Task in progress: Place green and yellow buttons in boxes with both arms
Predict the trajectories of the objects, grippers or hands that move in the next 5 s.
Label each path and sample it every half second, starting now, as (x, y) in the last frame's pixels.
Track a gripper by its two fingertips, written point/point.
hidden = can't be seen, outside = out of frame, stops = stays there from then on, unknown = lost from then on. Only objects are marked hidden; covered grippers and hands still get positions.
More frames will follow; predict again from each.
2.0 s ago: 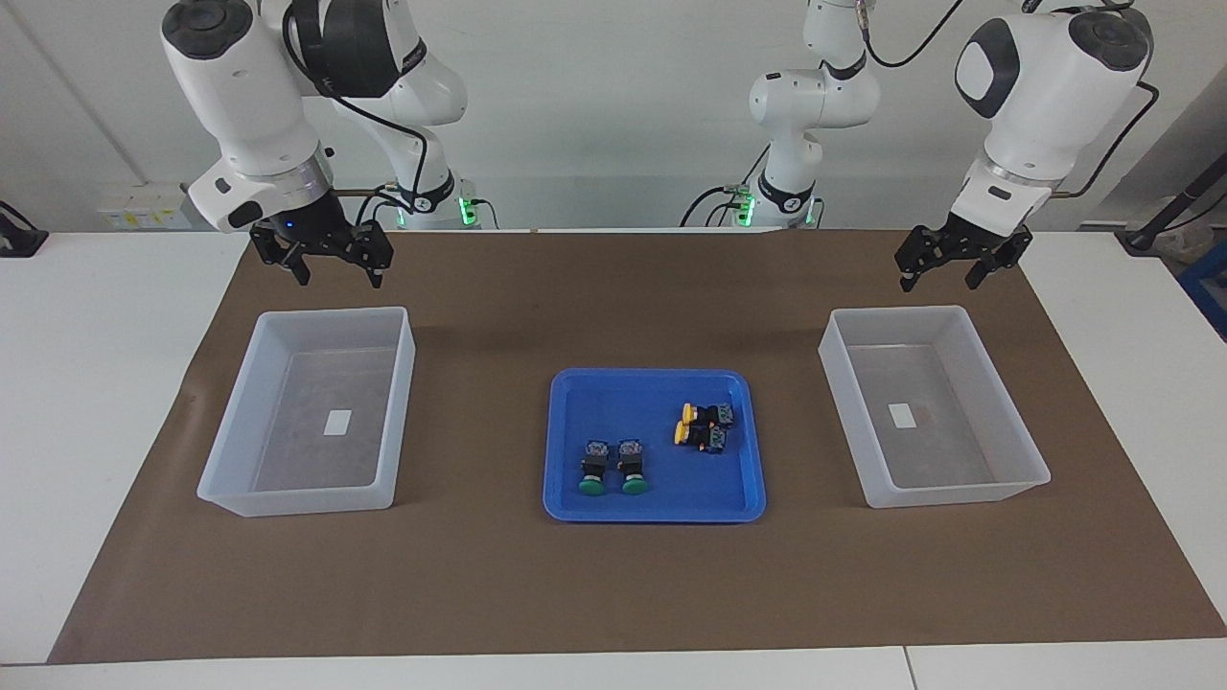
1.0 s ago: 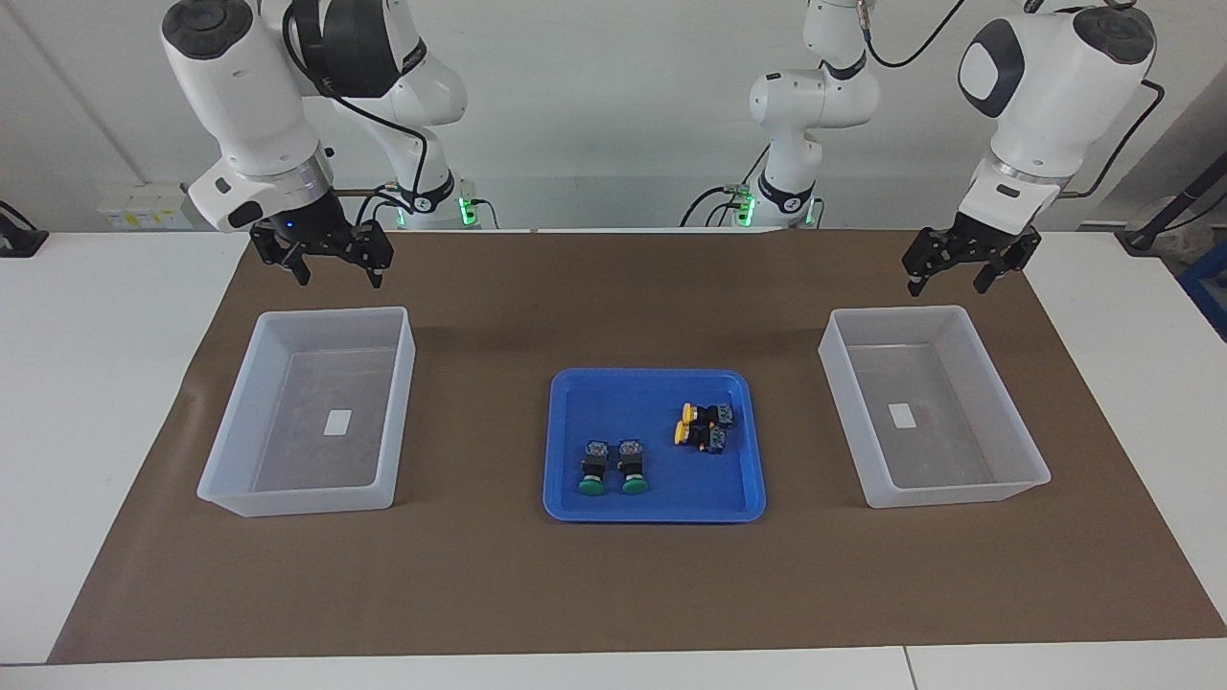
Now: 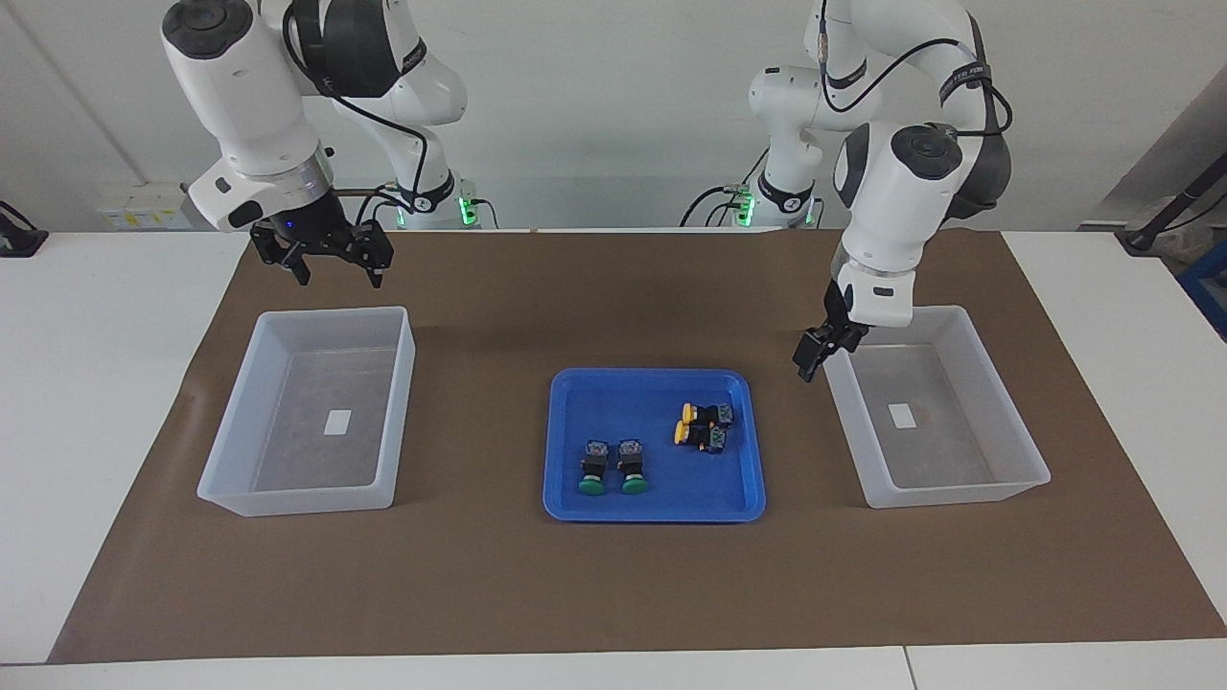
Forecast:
yellow push button: (707, 414) (707, 414) (707, 414) (707, 414) (707, 414) (707, 414) (707, 414) (707, 414) (707, 418) (707, 420) (730, 425)
robot's left gripper: (810, 377)/(851, 350) (788, 394)/(811, 360) (755, 411)/(767, 373) (716, 427)/(728, 387) (697, 422)/(710, 382) (685, 422)/(699, 383) (685, 435)/(697, 397) (696, 444)/(705, 409) (697, 438)/(701, 423) (699, 436)/(702, 423) (733, 447)/(736, 431)
robot's right gripper: (308, 280)/(375, 283) (308, 280)/(375, 283) (308, 280)/(375, 283) (308, 280)/(375, 283) (308, 280)/(375, 283) (308, 280)/(375, 283) (308, 280)/(375, 283) (311, 279)/(378, 282) (366, 315)/(433, 310) (495, 390)/(556, 384) (553, 430)/(611, 425)

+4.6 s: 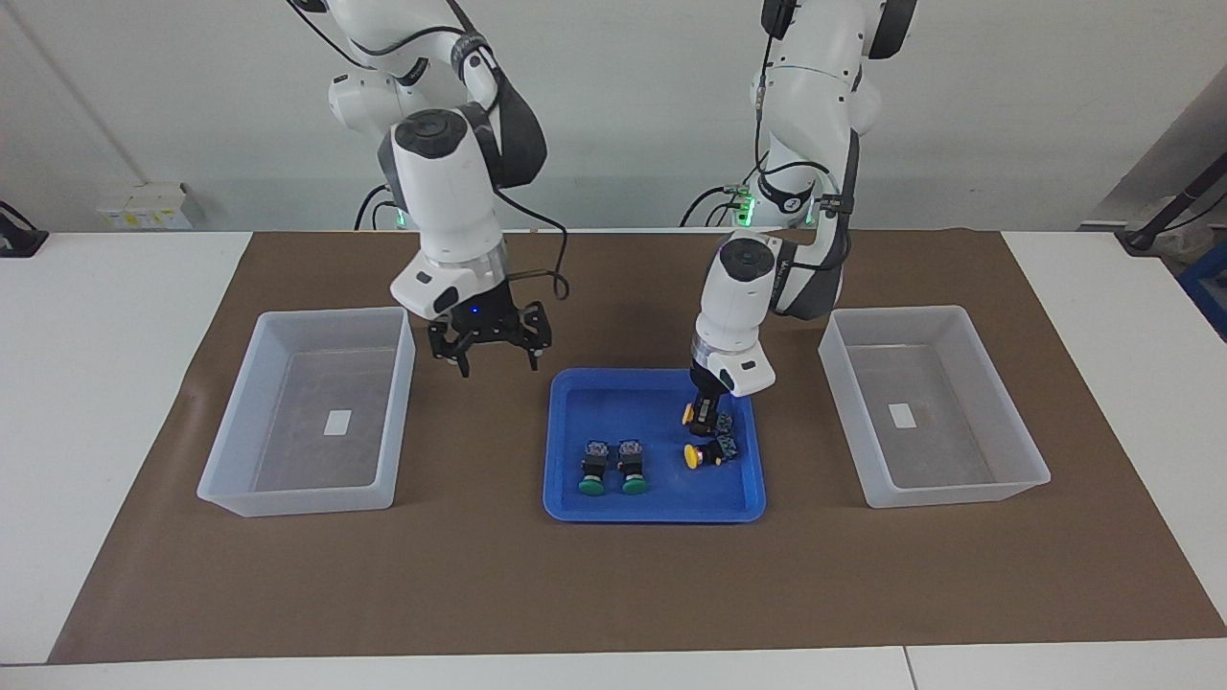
green push button: (594, 468) (594, 468) (594, 468) (594, 468) (579, 463) (538, 451) (416, 430) (323, 421) (292, 424) (292, 436) (303, 443)
yellow push button: (707, 420) (739, 427) (799, 419) (868, 400) (890, 400) (920, 404) (914, 410) (899, 418) (891, 422) stops
robot's left gripper: (705, 438)/(709, 424) (742, 448)/(745, 432) (802, 443)/(808, 427) (859, 408)/(870, 395) (882, 406)/(898, 398) (901, 401)/(919, 397) (895, 407)/(913, 405) (881, 417)/(899, 416) (873, 423)/(890, 422) (872, 419)/(894, 418) (883, 399)/(911, 398)
robot's right gripper: (515, 406)/(575, 399) (562, 440)/(619, 436) (573, 464)/(616, 462) (570, 461)/(612, 461) (580, 463)/(603, 462) (534, 444)/(560, 445) (410, 418)/(436, 421) (304, 409)/(331, 410) (280, 420)/(305, 421) (284, 431)/(314, 432) (268, 425)/(326, 427)

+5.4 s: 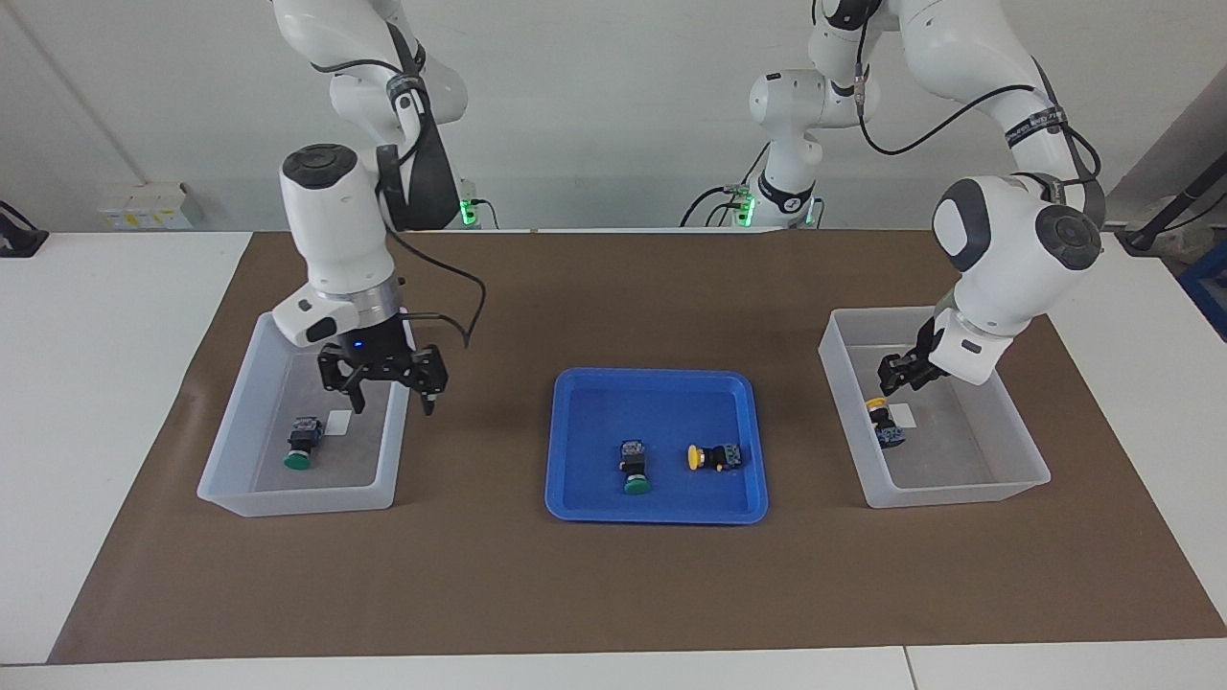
green push button: (633, 468) (633, 468) (633, 468) (633, 468) (633, 468) (632, 468) (629, 469) (566, 461) (493, 450) (465, 444) (332, 424)
robot's left gripper: (889, 392)/(916, 386) (858, 395)/(880, 383) (824, 404)/(840, 386) (790, 435)/(795, 412) (761, 445)/(763, 420) (730, 452)/(734, 410) (717, 461)/(720, 419) (716, 471)/(718, 430) (716, 474)/(718, 434) (716, 474)/(717, 436) (714, 469)/(716, 444)
robot's right gripper: (361, 409)/(425, 411) (506, 424)/(567, 419) (570, 453)/(628, 446) (586, 467)/(641, 459) (594, 468)/(648, 459) (597, 465)/(650, 457) (613, 468)/(636, 464) (563, 457)/(590, 455) (437, 432)/(464, 436) (346, 418)/(372, 423) (322, 413)/(347, 416)

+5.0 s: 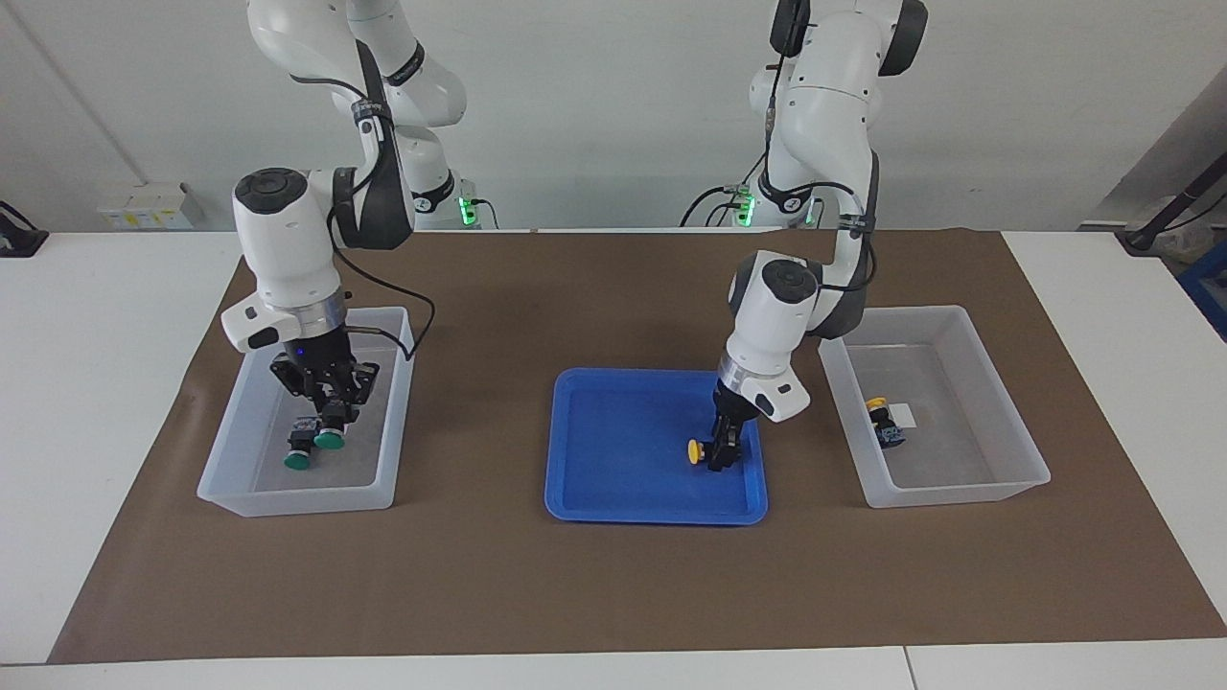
yellow push button: (713, 452) (715, 445) (732, 442) (776, 427) (844, 399) (889, 381) (929, 374) (948, 373) (944, 375) (933, 379) (923, 383)
robot's left gripper: (714, 469)/(716, 443) (715, 466)/(717, 445) (732, 462)/(735, 439) (778, 458)/(782, 435) (860, 405)/(868, 383) (881, 394)/(897, 377) (917, 387)/(938, 375) (936, 383)/(960, 376) (928, 384)/(951, 379) (914, 387)/(936, 383) (901, 390)/(923, 386)
robot's right gripper: (322, 413)/(347, 416) (318, 431)/(342, 435) (319, 435)/(342, 439) (305, 432)/(345, 438) (292, 418)/(349, 425) (305, 368)/(370, 374) (304, 314)/(371, 321) (294, 304)/(363, 311) (290, 292)/(359, 298) (285, 282)/(354, 289) (297, 275)/(363, 279)

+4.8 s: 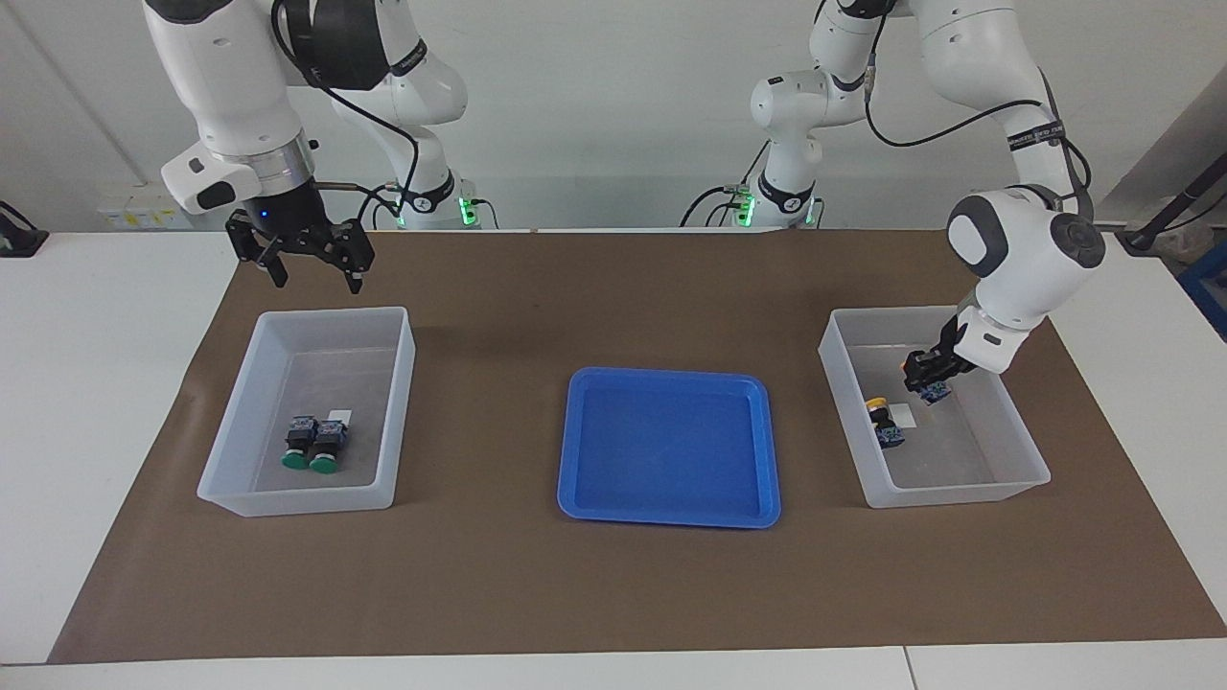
robot's left gripper: (904, 391)/(926, 386) (900, 391)/(921, 387) (897, 389)/(931, 384) (925, 370)/(959, 366) (945, 341)/(981, 337) (955, 331)/(994, 326) (932, 321)/(974, 317) (920, 314)/(981, 309) (911, 308)/(973, 298) (934, 275)/(997, 267) (934, 292)/(998, 287)

